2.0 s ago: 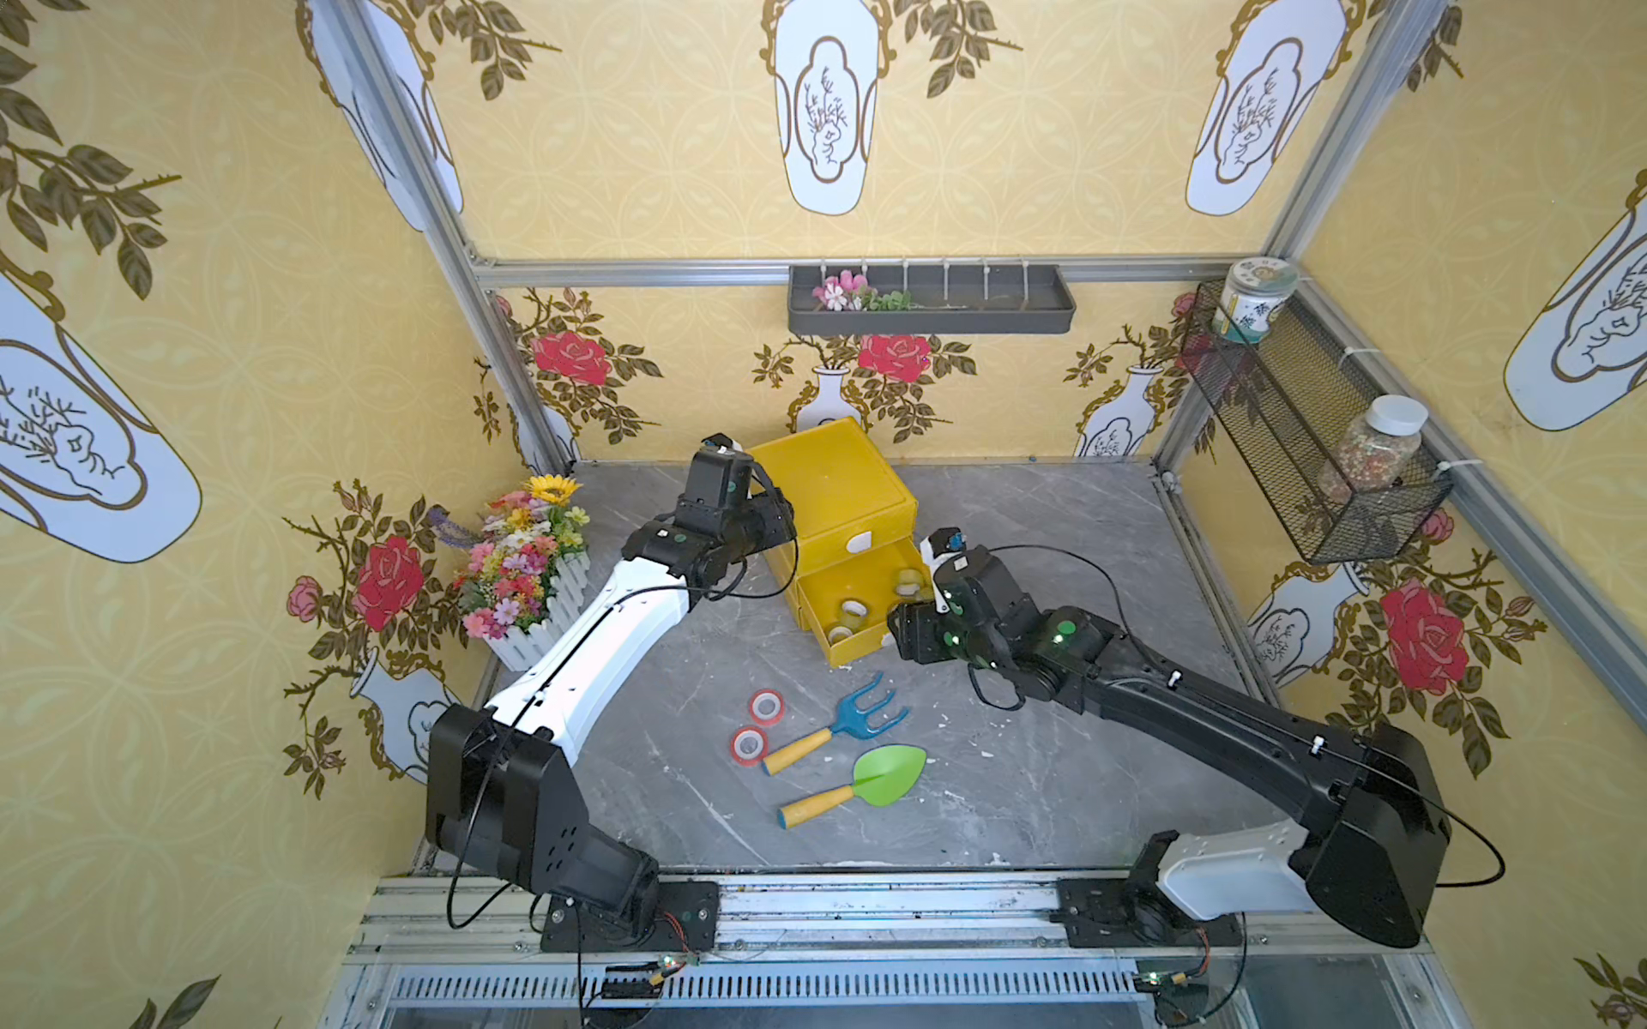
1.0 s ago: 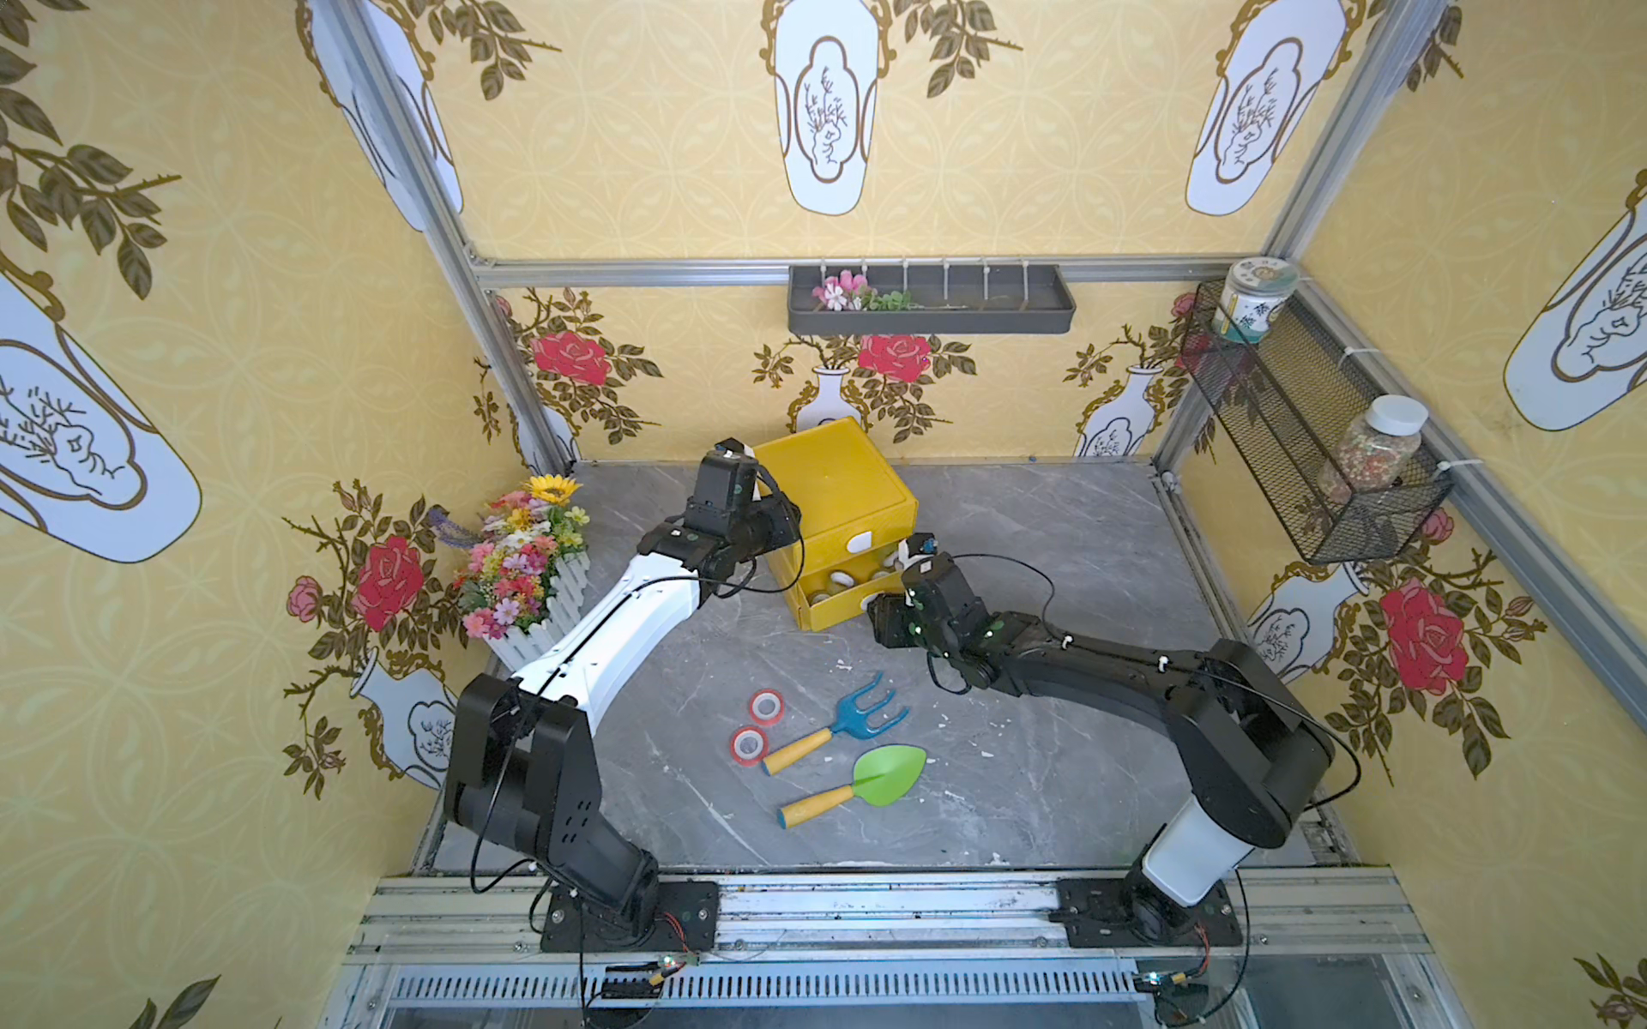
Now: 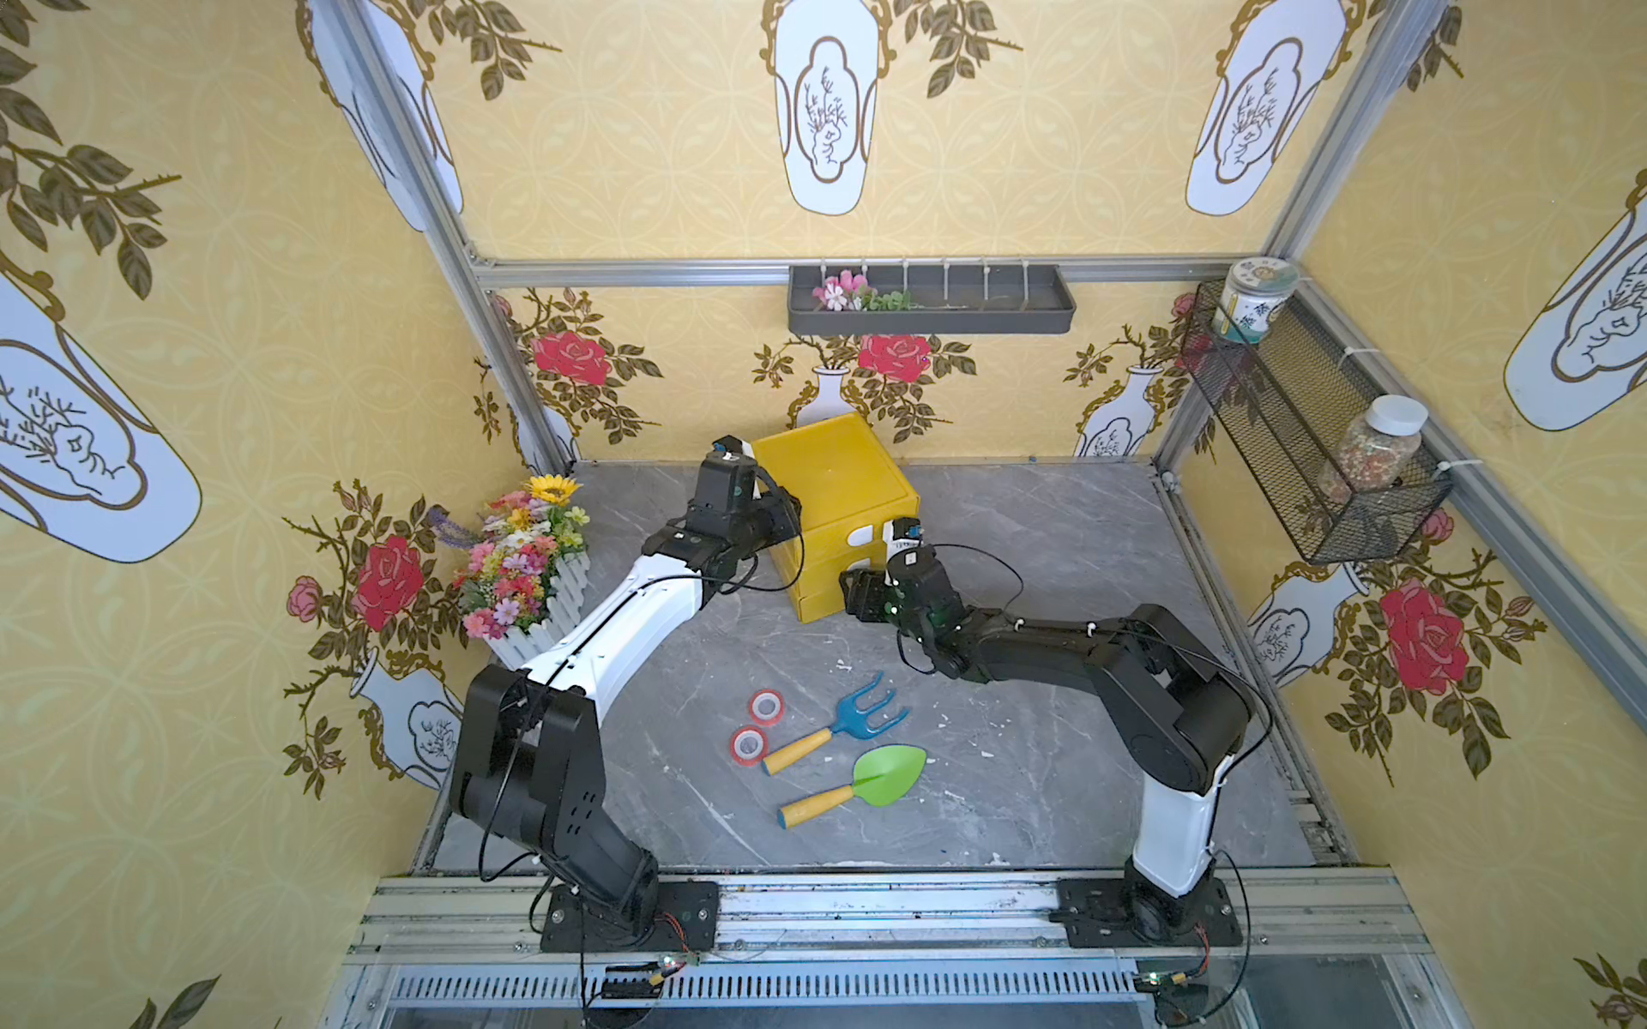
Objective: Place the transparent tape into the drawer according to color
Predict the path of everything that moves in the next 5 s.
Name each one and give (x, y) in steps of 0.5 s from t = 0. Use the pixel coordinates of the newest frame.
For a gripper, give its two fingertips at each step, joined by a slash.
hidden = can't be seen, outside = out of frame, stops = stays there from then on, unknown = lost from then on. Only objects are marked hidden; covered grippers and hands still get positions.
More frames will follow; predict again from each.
yellow drawer with white handle: (836, 571) (836, 571) (836, 571) (836, 571) (836, 569) (836, 570) (836, 569) (839, 569) (848, 581) (864, 604) (870, 612)
robot's right gripper: (841, 576)/(877, 578) (853, 609)/(882, 624) (855, 598)/(874, 621) (855, 584)/(869, 608) (857, 583)/(866, 601) (863, 589)/(870, 603) (858, 579)/(867, 600) (859, 583)/(863, 597) (867, 600)/(873, 613) (884, 631)/(889, 644) (891, 640)/(896, 654)

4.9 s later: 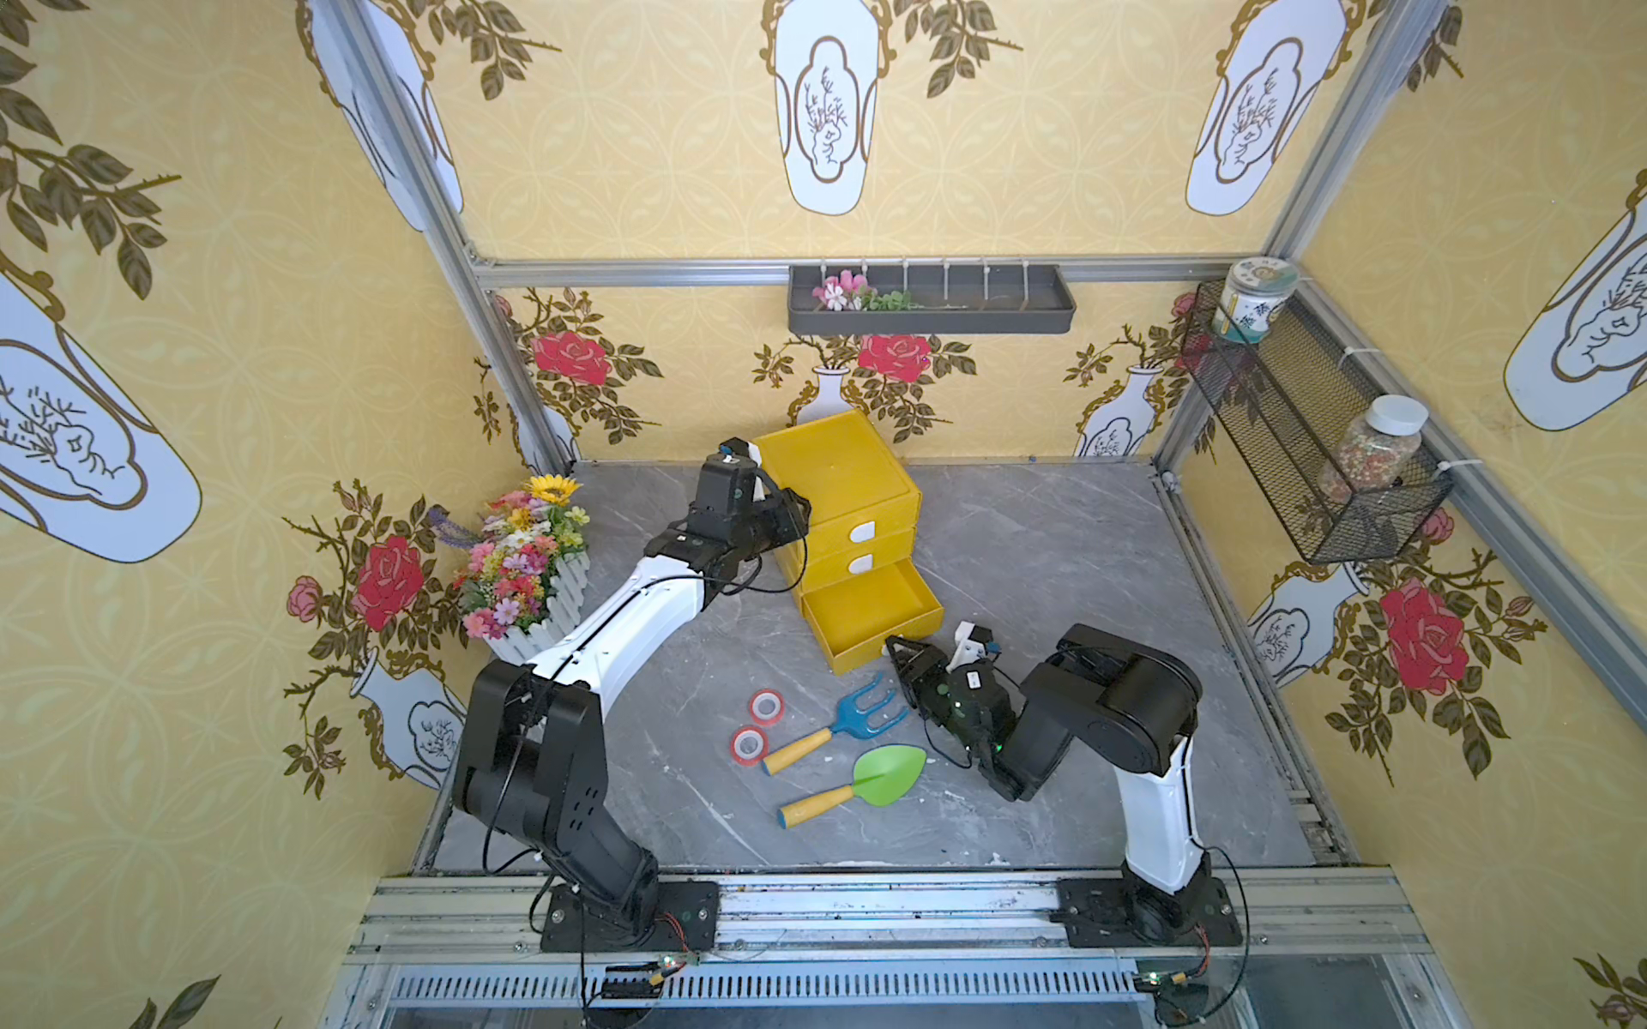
robot's left gripper: (784, 521)/(810, 512) (780, 523)/(814, 510) (757, 542)/(808, 524) (735, 558)/(788, 534) (731, 677)/(777, 649) (744, 696)/(793, 679) (747, 709)/(791, 701) (749, 717)/(793, 713) (745, 714)/(785, 711) (749, 712)/(783, 710) (762, 661)/(798, 657)
robot's right gripper: (890, 640)/(896, 653) (893, 639)/(905, 664) (914, 649)/(929, 676) (943, 644)/(980, 664) (931, 631)/(980, 637) (931, 637)/(980, 642) (936, 635)/(985, 641) (942, 629)/(991, 637) stops

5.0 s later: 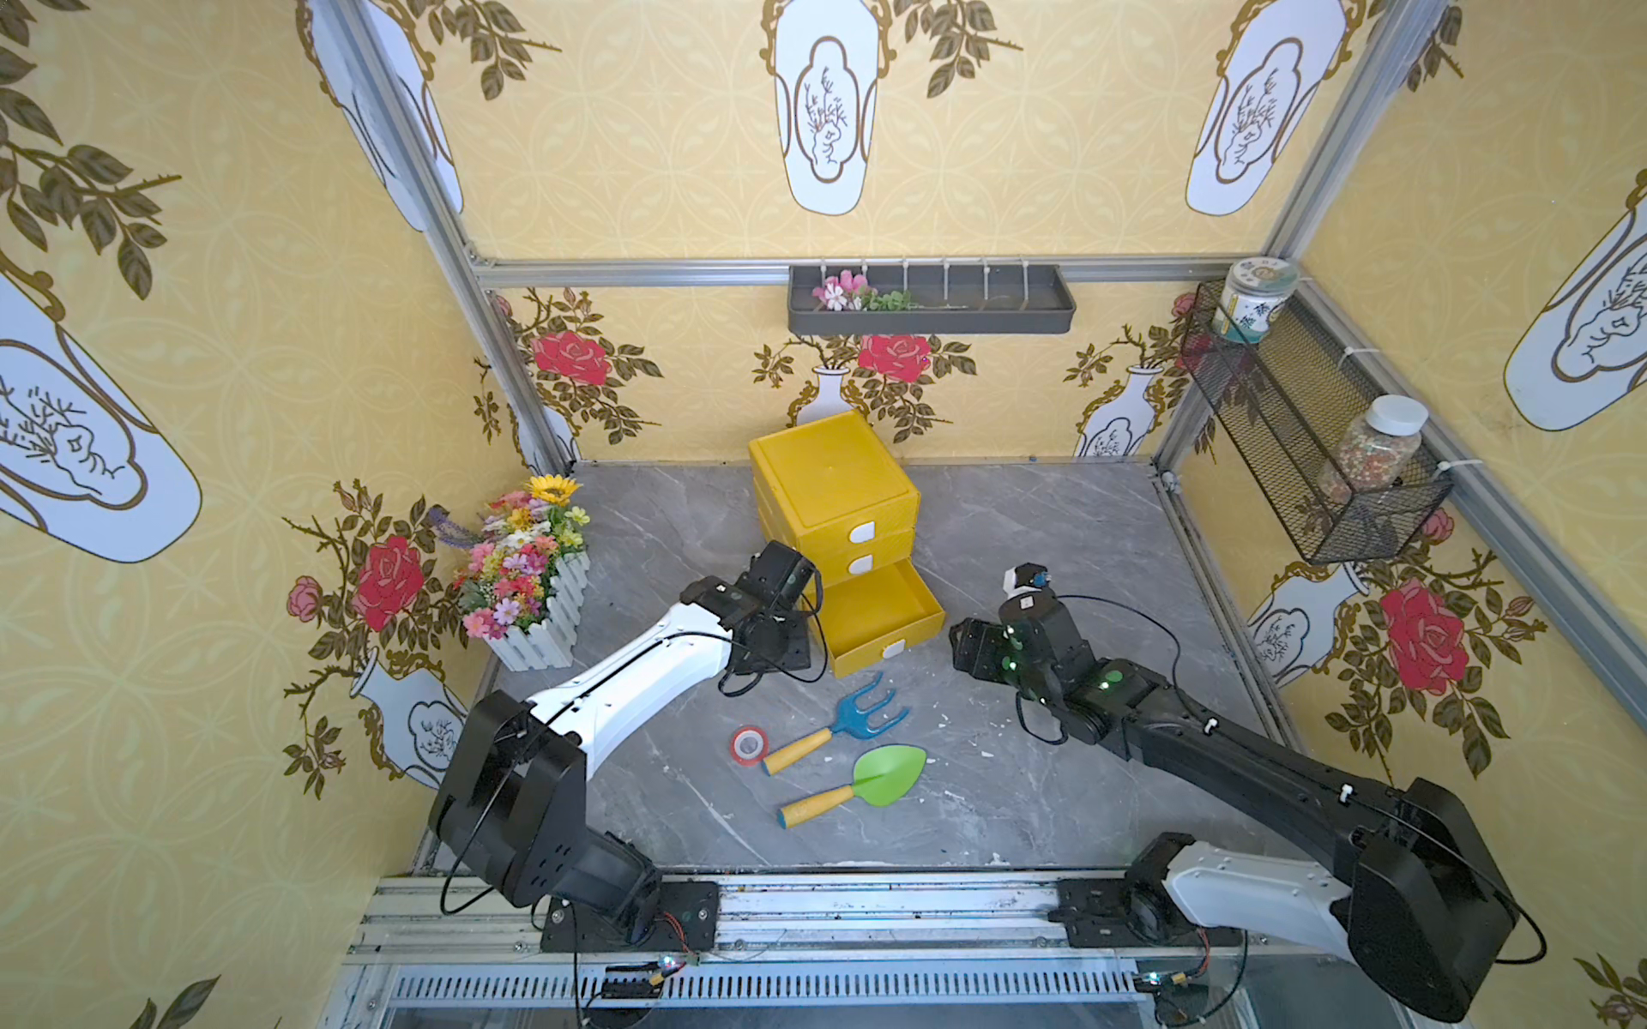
robot's left gripper: (766, 655)/(802, 652) (842, 598)/(877, 598) (857, 586)/(891, 585) (850, 608)/(884, 608) (848, 614)/(882, 614) (842, 608)/(890, 608) (790, 656)/(844, 651) (743, 731)/(800, 716) (728, 758)/(783, 735) (724, 769)/(778, 748) (726, 762)/(773, 744)

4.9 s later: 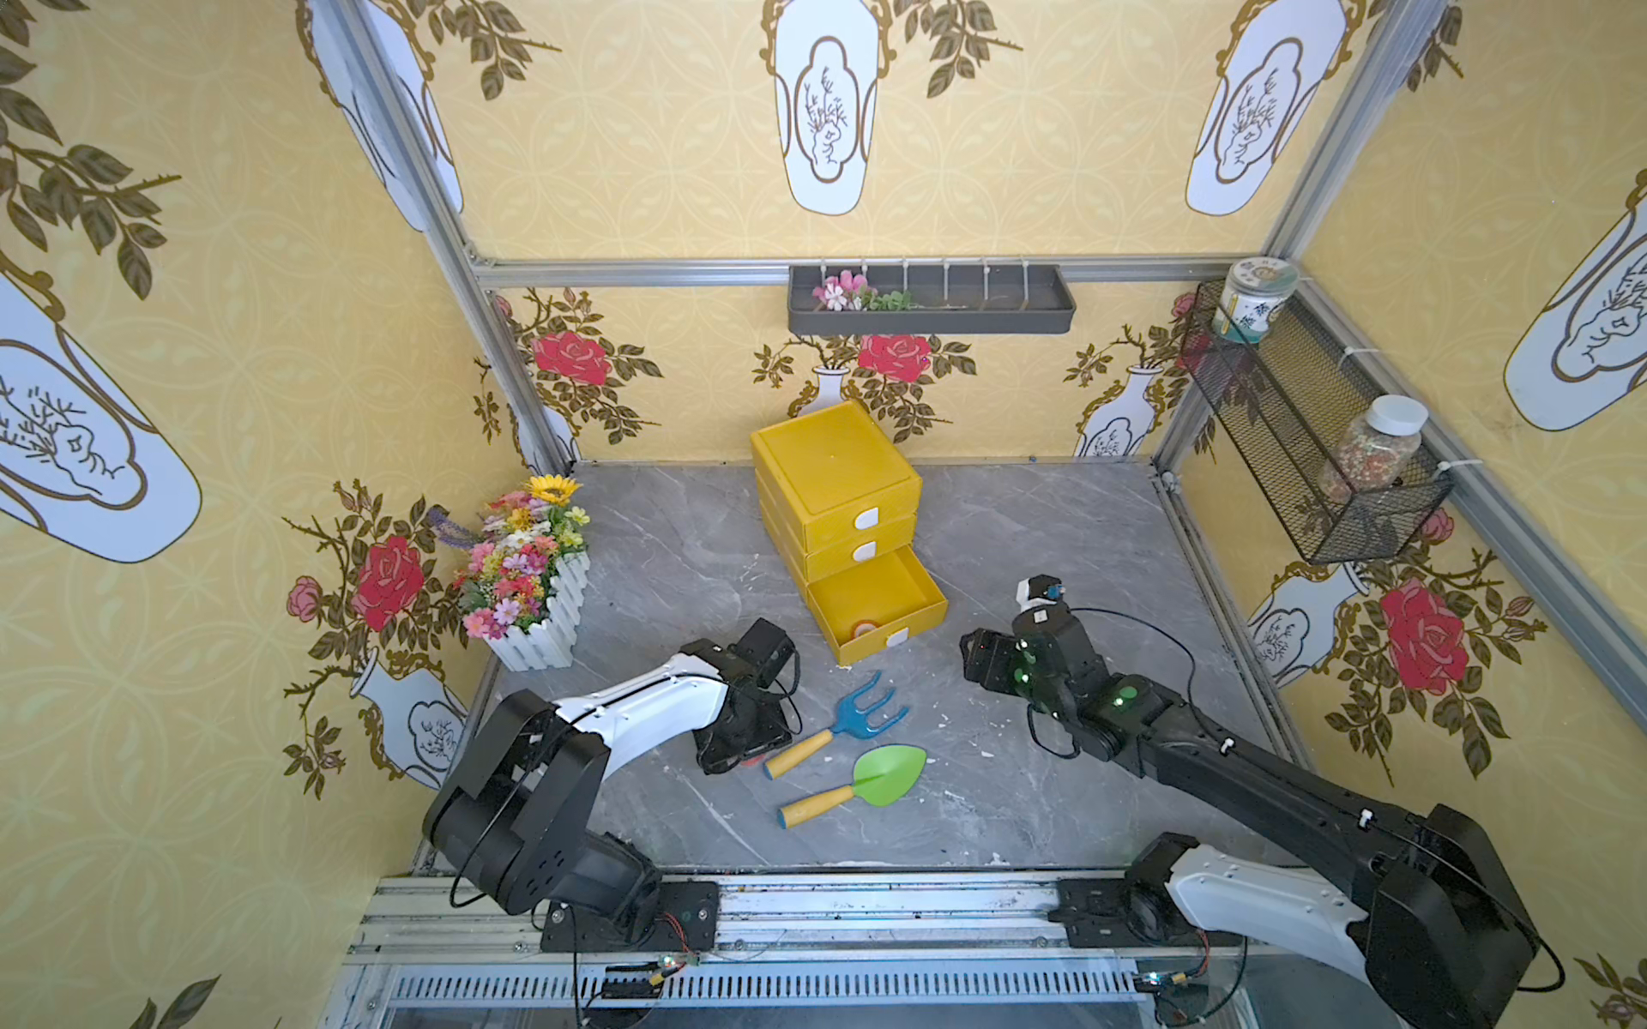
red tape roll: (746, 746) (746, 751) (751, 738) hidden hidden hidden hidden hidden (872, 620) stops
robot's left gripper: (726, 762)/(774, 744) (730, 759)/(768, 745) (739, 751)/(775, 737) (763, 679)/(798, 665) (827, 604)/(863, 594) (844, 596)/(879, 591) (851, 611)/(885, 606) (851, 622)/(892, 615) (853, 601)/(901, 593) (829, 541)/(877, 527) (758, 492)/(795, 472)

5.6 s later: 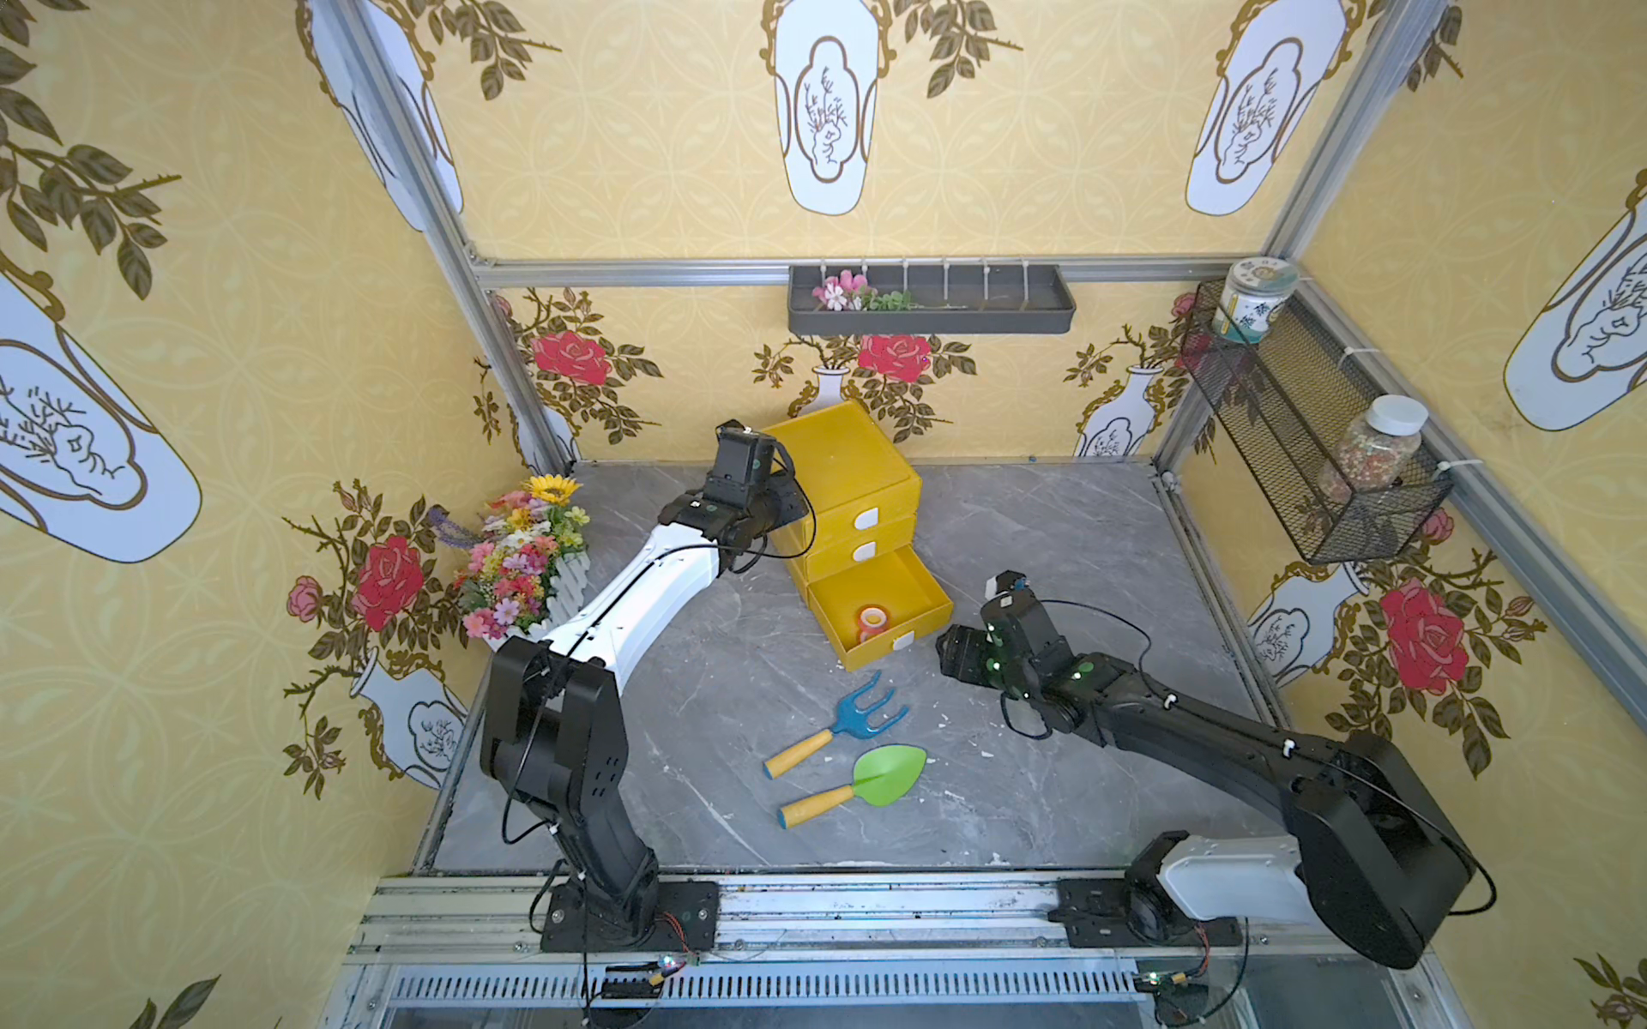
yellow drawer with white handle: (878, 607) (871, 599) (861, 587) (852, 575) (844, 565) stops
robot's left gripper: (768, 502)/(797, 489) (771, 501)/(799, 489) (773, 499)/(801, 487) (775, 497)/(802, 486) (777, 496)/(804, 485) (781, 497)/(807, 486) (763, 509)/(810, 489) (699, 527)/(760, 501) (637, 557)/(700, 541) (617, 632)/(680, 617) (608, 649)/(672, 632)
robot's right gripper: (938, 643)/(982, 652) (900, 627)/(938, 635) (884, 611)/(913, 617) (868, 594)/(893, 599) (858, 583)/(881, 589) (851, 580)/(874, 586) (865, 588)/(899, 597) (902, 582)/(952, 591) (933, 575)/(992, 584) (974, 580)/(1033, 592) (1003, 577)/(1060, 589)

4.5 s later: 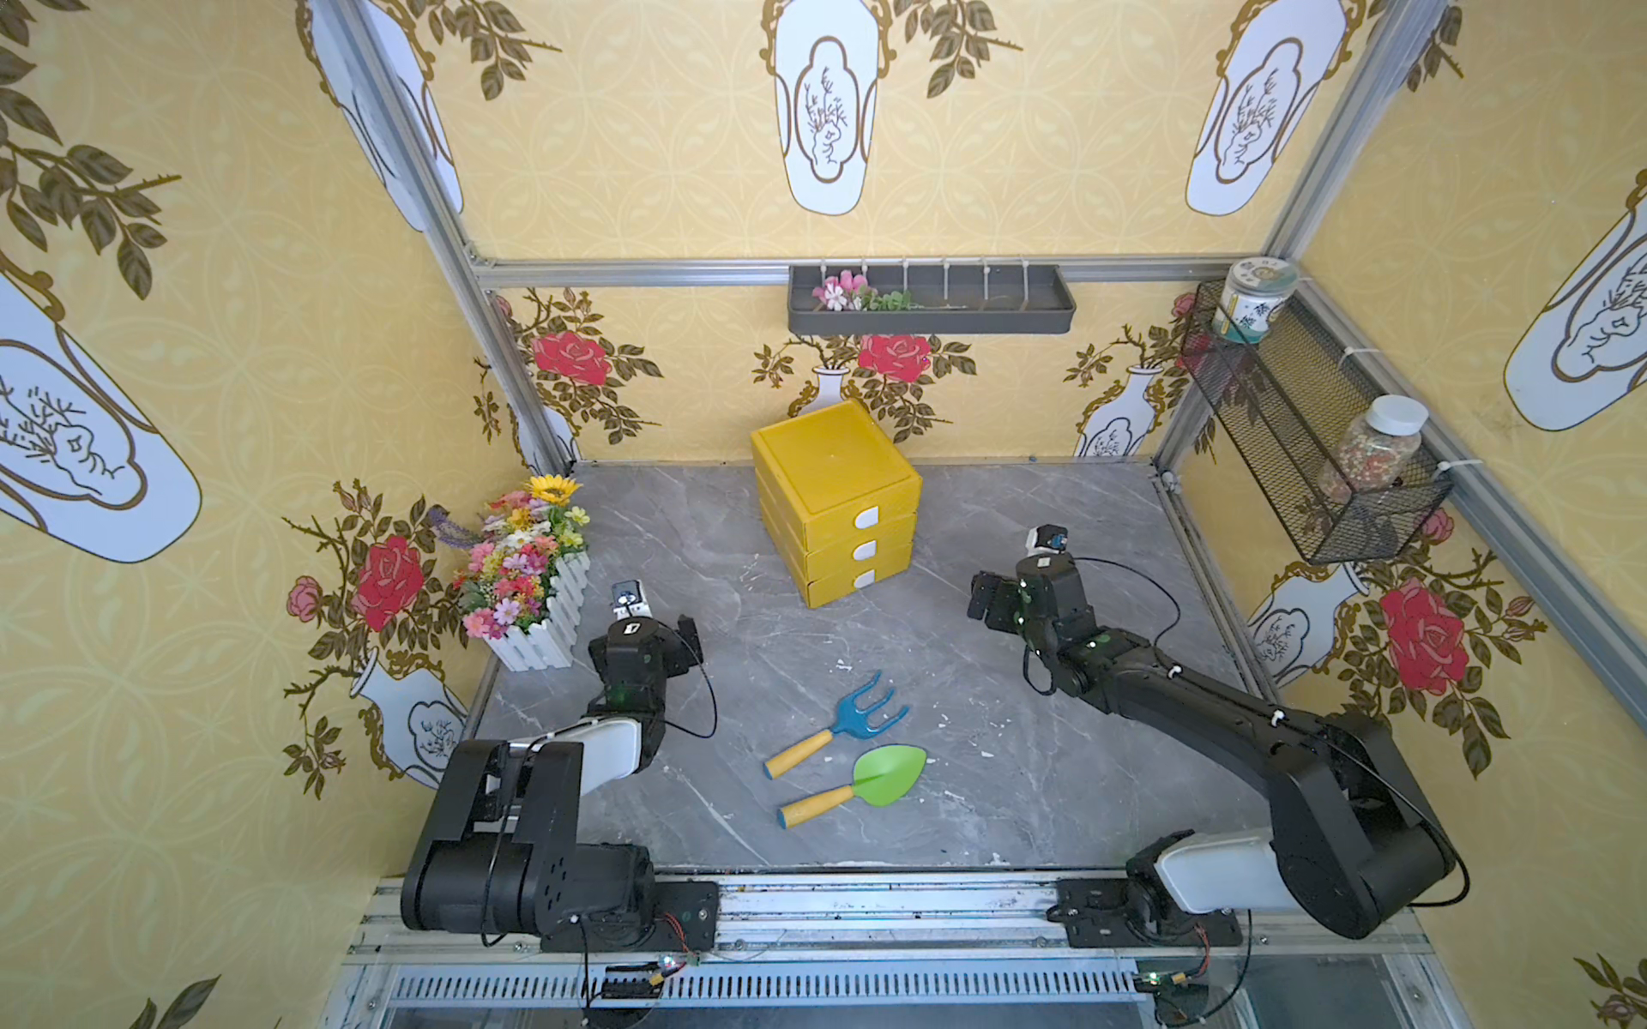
robot's right gripper: (974, 580)/(1033, 592) (1003, 577)/(1060, 589) (1058, 588)/(1124, 596) (1075, 611)/(1142, 618) (1062, 629)/(1126, 634) stops

